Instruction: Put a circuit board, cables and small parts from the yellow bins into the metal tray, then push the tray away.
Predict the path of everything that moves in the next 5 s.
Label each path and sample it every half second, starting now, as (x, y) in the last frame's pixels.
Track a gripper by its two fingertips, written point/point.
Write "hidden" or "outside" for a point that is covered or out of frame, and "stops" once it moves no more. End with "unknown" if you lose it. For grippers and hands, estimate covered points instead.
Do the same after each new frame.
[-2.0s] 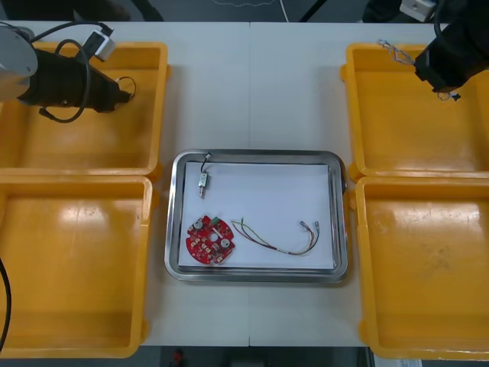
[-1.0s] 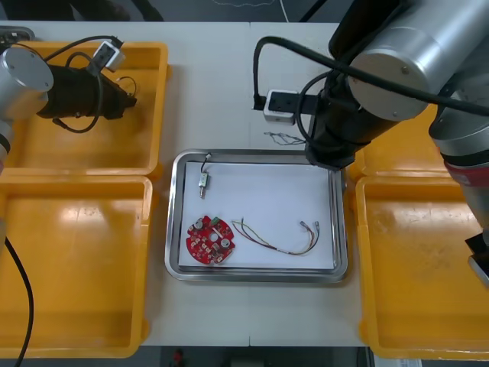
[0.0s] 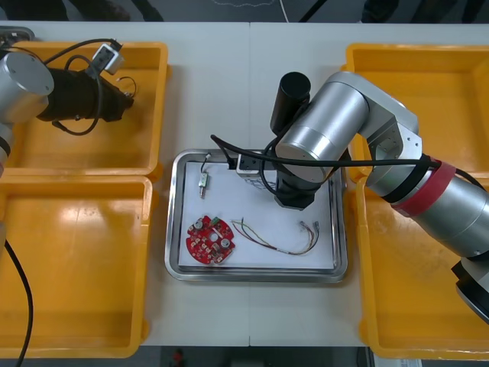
small solenoid with black lead: (125, 96) (125, 97) (122, 98) (111, 99) (104, 99) hidden hidden hidden hidden (223, 184) (223, 184)
robot's left gripper: (133, 103)/(122, 94) (130, 100)/(125, 97) (127, 107)/(123, 102) (116, 107)/(110, 103) (104, 111)/(97, 107) (109, 115)/(101, 111) (167, 147)/(159, 145) (210, 180)/(202, 177) (228, 189)/(221, 186) (231, 187)/(223, 184) (235, 197)/(213, 189)
robot's right gripper: (287, 188)/(287, 187) (289, 191)/(289, 190) (288, 203)/(290, 181) (288, 199)/(289, 175) (307, 167)/(314, 141) (357, 156)/(377, 138) (415, 168)/(443, 162) (444, 188)/(473, 187) (450, 205)/(479, 206) (449, 210)/(477, 212) (453, 216)/(481, 218)

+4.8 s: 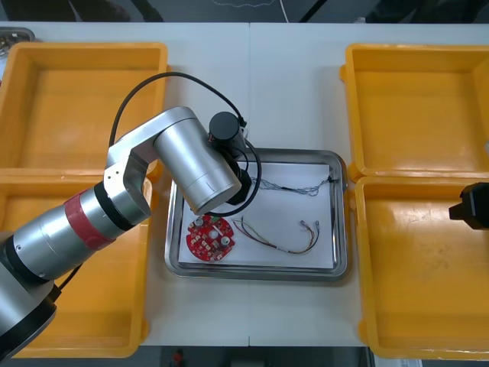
grey wire bundle: (291, 186) (291, 186) (291, 186) (291, 186) (291, 186) (291, 186) (291, 186) (291, 186) (291, 186) (291, 180) (286, 158)
small solenoid with black lead: (223, 184) (223, 184) (223, 184) (223, 184) (223, 184) (223, 184) (223, 184) (223, 184) (223, 184) (222, 179) (219, 157)
metal tray: (257, 214) (257, 214) (257, 214) (257, 214) (257, 213) (257, 213) (257, 213) (257, 213) (257, 213) (256, 207) (253, 183)
round red circuit board: (210, 238) (210, 238) (210, 238) (210, 238) (210, 238) (210, 238) (210, 238) (210, 238) (210, 238) (209, 230) (208, 207)
multicoloured cable: (277, 237) (277, 237) (277, 237) (277, 237) (277, 237) (277, 237) (277, 237) (277, 237) (277, 237) (275, 231) (272, 206)
small solenoid with black lead: hidden hidden hidden hidden (206, 176) (206, 176) (206, 176) (206, 176) (206, 176) (206, 170) (203, 148)
robot's left gripper: (238, 190)/(216, 182) (229, 187)/(205, 180) (189, 156)/(163, 154) (143, 125)/(117, 119) (92, 140)/(65, 136) (58, 159)/(30, 158) (52, 180)/(24, 180) (46, 196)/(18, 196) stops
robot's right gripper: (451, 215)/(479, 217) (455, 216)/(484, 217) (441, 216)/(469, 211) (368, 214)/(389, 198) (292, 252)/(306, 225) (279, 278)/(283, 248) (270, 296)/(270, 267) (263, 290)/(264, 263) (259, 287)/(260, 266) (257, 273)/(258, 265) (253, 247)/(254, 240)

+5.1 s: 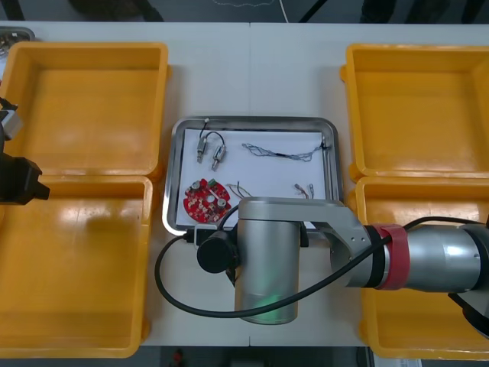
grey wire bundle: (285, 152) (284, 125) (284, 101) (285, 82) (280, 65) (280, 50) stops
small solenoid with black lead: (219, 152) (220, 124) (222, 100) (224, 79) (222, 61) (223, 49) stops
metal tray: (253, 177) (253, 147) (253, 120) (254, 98) (252, 79) (252, 66) stops
round red circuit board: (207, 201) (208, 169) (208, 141) (210, 118) (209, 99) (212, 87) stops
multicoloured cable: (271, 200) (271, 170) (271, 143) (271, 122) (267, 103) (268, 88) stops
small solenoid with black lead: (202, 143) (204, 116) (206, 91) (210, 70) (207, 52) (208, 40) stops
robot's right gripper: (254, 237)/(255, 231) (254, 202)/(254, 196) (253, 168)/(253, 162) (252, 147)/(252, 142) (247, 128)/(248, 124) (252, 111)/(253, 106) (255, 119)/(258, 96) (247, 139)/(254, 114) (293, 169)/(307, 145) (338, 169)/(359, 148) (403, 180)/(432, 171)

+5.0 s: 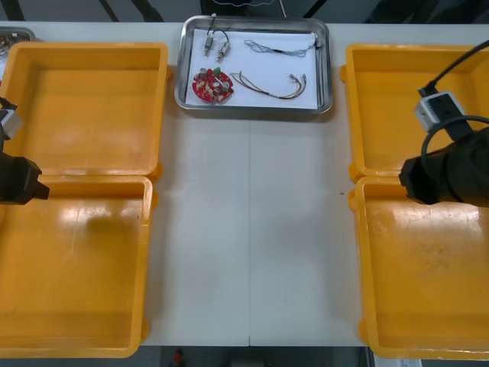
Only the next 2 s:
robot's right gripper: (403, 180)/(432, 171) (454, 195)/(484, 197) (472, 202)/outside (466, 207)/outside (466, 213)/outside

